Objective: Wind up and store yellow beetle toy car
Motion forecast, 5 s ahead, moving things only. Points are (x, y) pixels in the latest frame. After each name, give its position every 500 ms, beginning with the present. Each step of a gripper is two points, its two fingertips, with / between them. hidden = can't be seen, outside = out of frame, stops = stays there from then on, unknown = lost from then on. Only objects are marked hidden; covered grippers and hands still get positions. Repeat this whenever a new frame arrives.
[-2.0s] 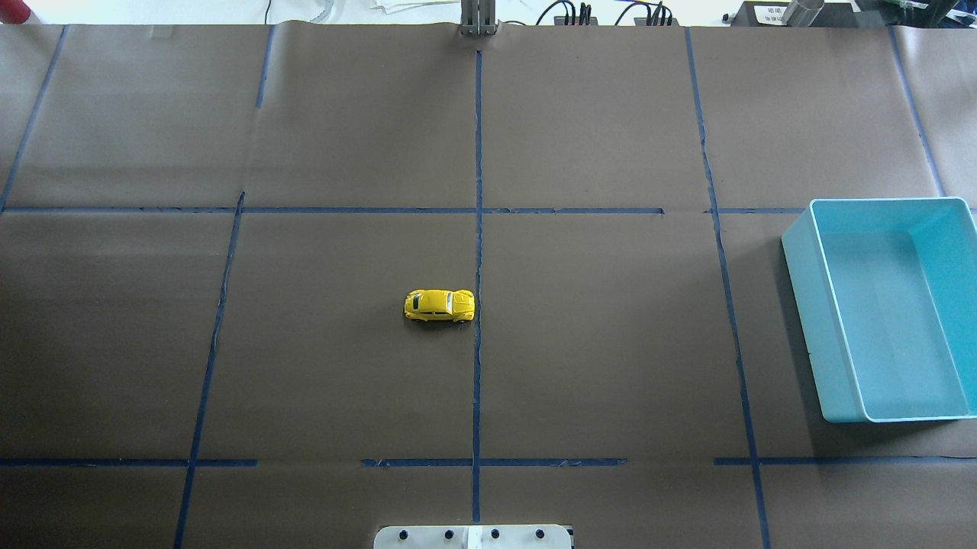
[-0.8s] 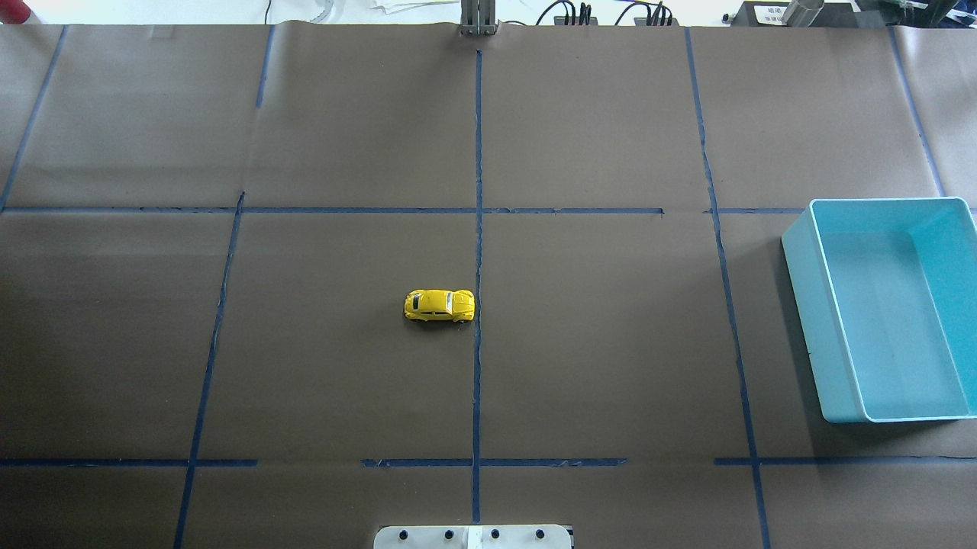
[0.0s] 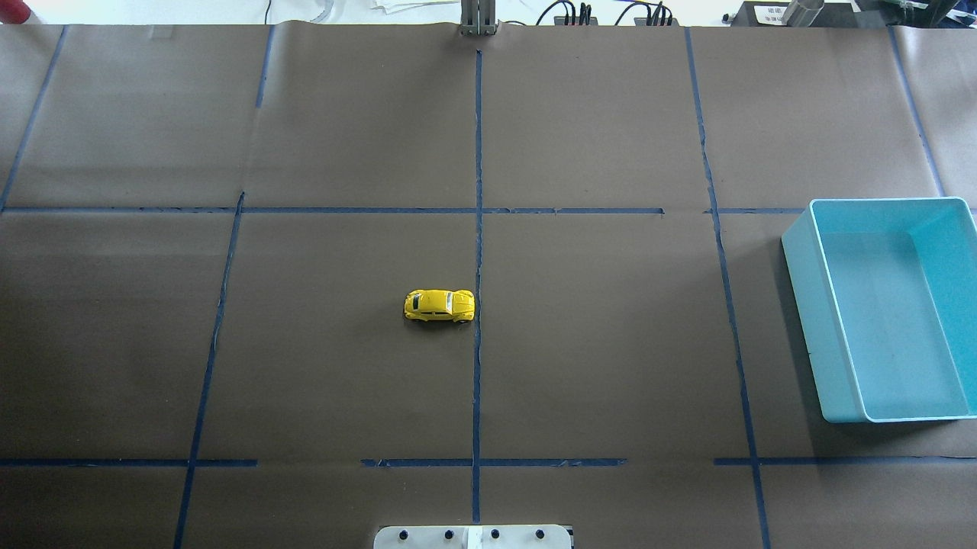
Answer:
robot's left gripper: outside (93, 159)/(120, 204) (257, 203)/(273, 256) (366, 254)/(378, 312) (409, 266)/(415, 324) (436, 257)/(439, 312) (456, 264)/(459, 318) (450, 279)/(451, 331) (441, 279)/(442, 327) (445, 290)/(445, 329) (448, 297)/(448, 327)

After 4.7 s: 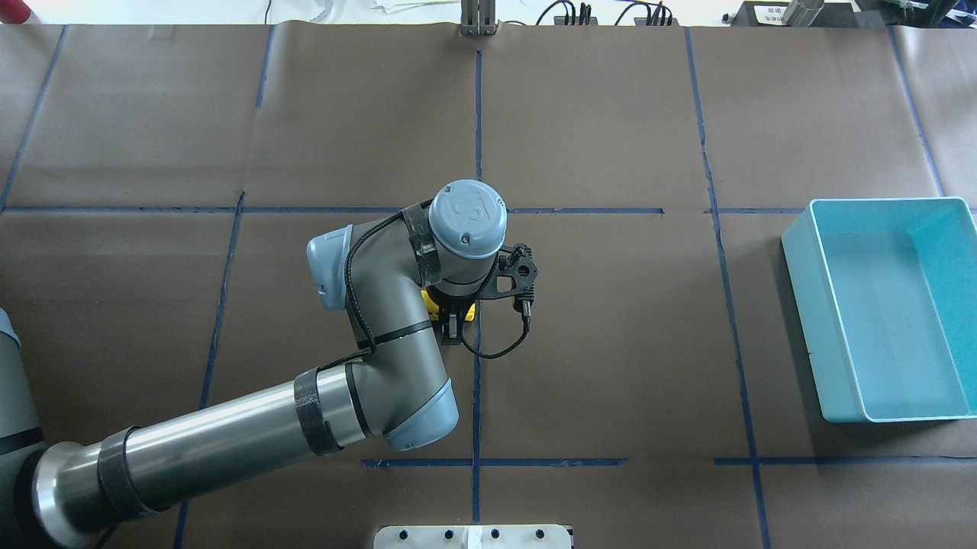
yellow beetle toy car: (441, 307) (457, 304) (473, 301) (481, 302) (485, 304) (474, 306) (454, 307) (432, 310) (408, 313) (448, 313) (575, 312)
robot's left gripper: (447, 293)/(447, 331) (447, 297)/(447, 322) (473, 287)/(472, 313) (498, 288)/(496, 315) (496, 290)/(494, 316) (482, 291)/(480, 317) (467, 294)/(465, 319) (441, 296)/(439, 322) (418, 299)/(415, 325) (394, 291)/(389, 333) (350, 278)/(343, 336)

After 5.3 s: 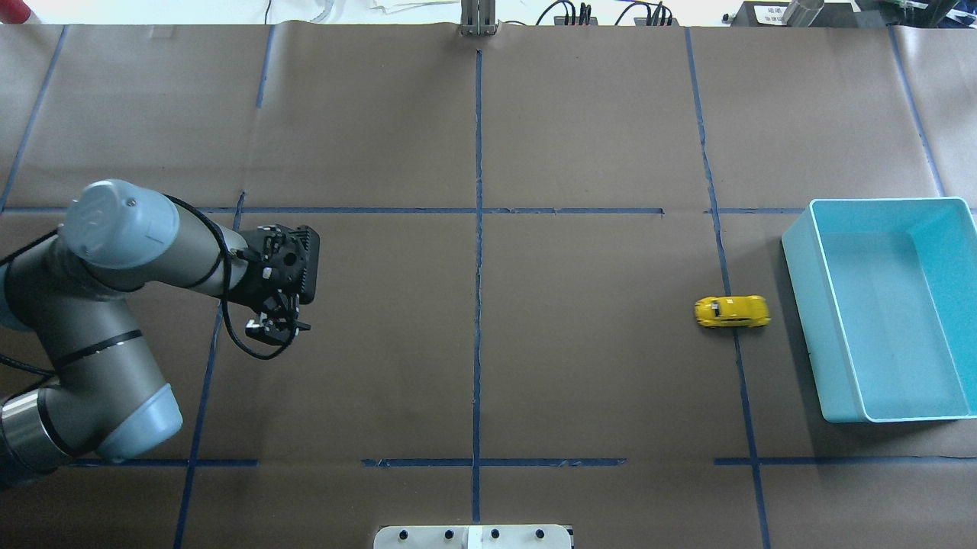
yellow beetle toy car: (731, 311) (756, 311) stops
robot's left gripper: (309, 264)/(304, 323) (166, 203)/(175, 260) outside outside outside outside outside outside stops
robot's right gripper: outside outside outside outside outside outside (951, 178)/outside (870, 189)/(908, 161) (872, 242)/(898, 208) (829, 281)/(849, 239) (791, 313)/(805, 256)

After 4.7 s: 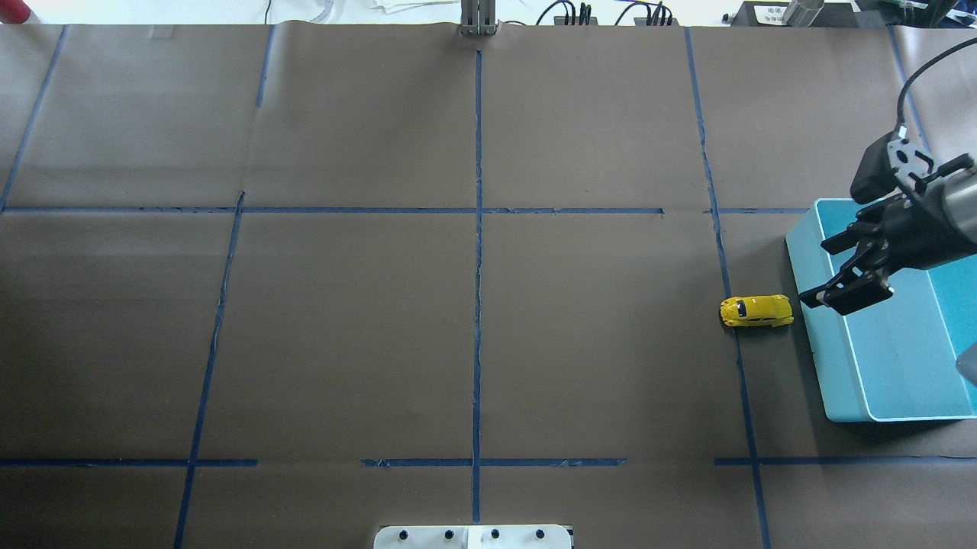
yellow beetle toy car: (756, 311) (756, 311) (756, 311) (756, 311) (756, 311) (756, 311) (756, 311) (756, 311) (756, 313) (756, 296) (824, 293)
robot's right gripper: (807, 296)/(826, 248) (797, 319)/(807, 259) (798, 347)/(798, 286) (790, 341)/(779, 282) (782, 329)/(770, 272) (773, 325)/(762, 270) (769, 337)/(757, 283) (767, 337)/(755, 287) (759, 326)/(753, 297) (760, 310)/(754, 281) (801, 301)/(793, 269)

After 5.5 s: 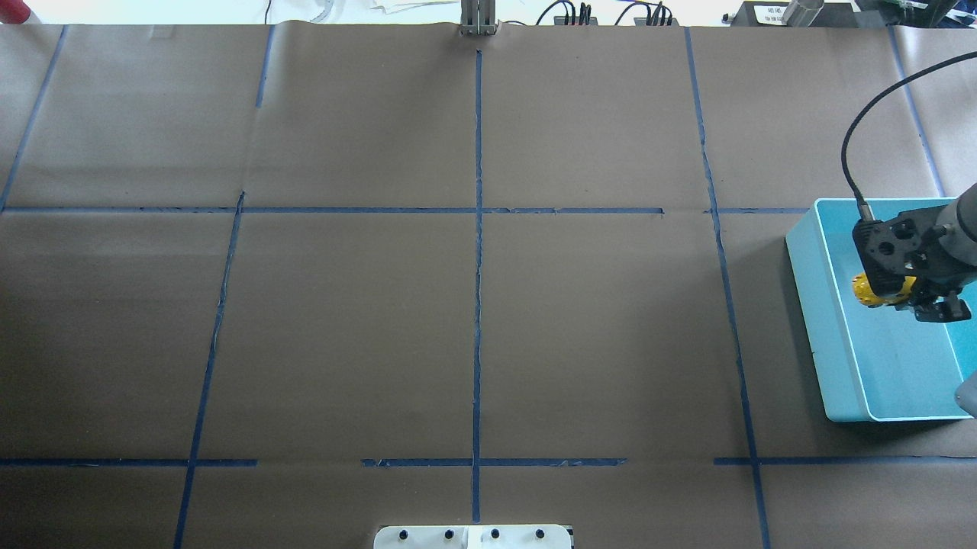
yellow beetle toy car: (892, 290) (908, 303) (915, 314) (903, 322) (895, 328) stops
robot's right gripper: (898, 303)/(886, 271) (931, 319)/(920, 288) (924, 325)/(916, 295) (916, 335)/(905, 296) (906, 339)/(889, 284) (936, 273)/(932, 218) outside outside outside outside outside

